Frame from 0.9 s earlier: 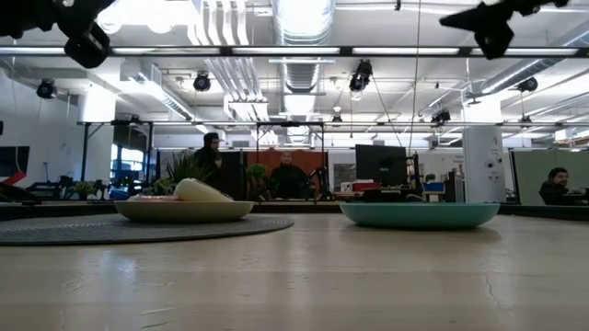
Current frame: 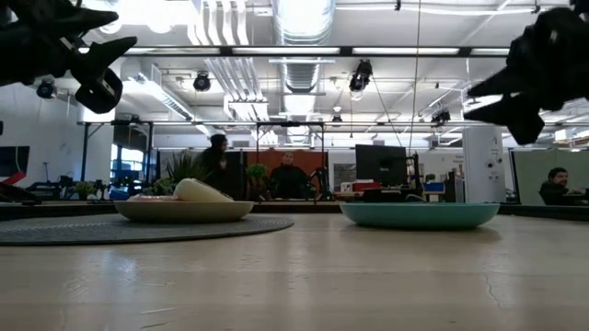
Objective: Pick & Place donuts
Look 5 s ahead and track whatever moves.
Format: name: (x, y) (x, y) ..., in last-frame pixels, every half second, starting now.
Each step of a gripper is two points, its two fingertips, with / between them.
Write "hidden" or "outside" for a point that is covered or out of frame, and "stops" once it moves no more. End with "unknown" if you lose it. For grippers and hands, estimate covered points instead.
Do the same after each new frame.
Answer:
robot's left gripper: (134, 47)/(122, 29) (137, 53)/(127, 36) (150, 67)/(144, 53) (154, 72)/(150, 59) (153, 84)/(149, 73) (153, 93)/(148, 88) (154, 99)/(149, 93) stops
robot's right gripper: (467, 95)/(464, 114) (464, 87)/(460, 108) (450, 82)/(452, 101) (448, 88)/(451, 106) (448, 89)/(451, 107) (448, 89)/(451, 107) (447, 89)/(451, 107) (462, 59)/(453, 76) (482, 62)/(462, 74) stops

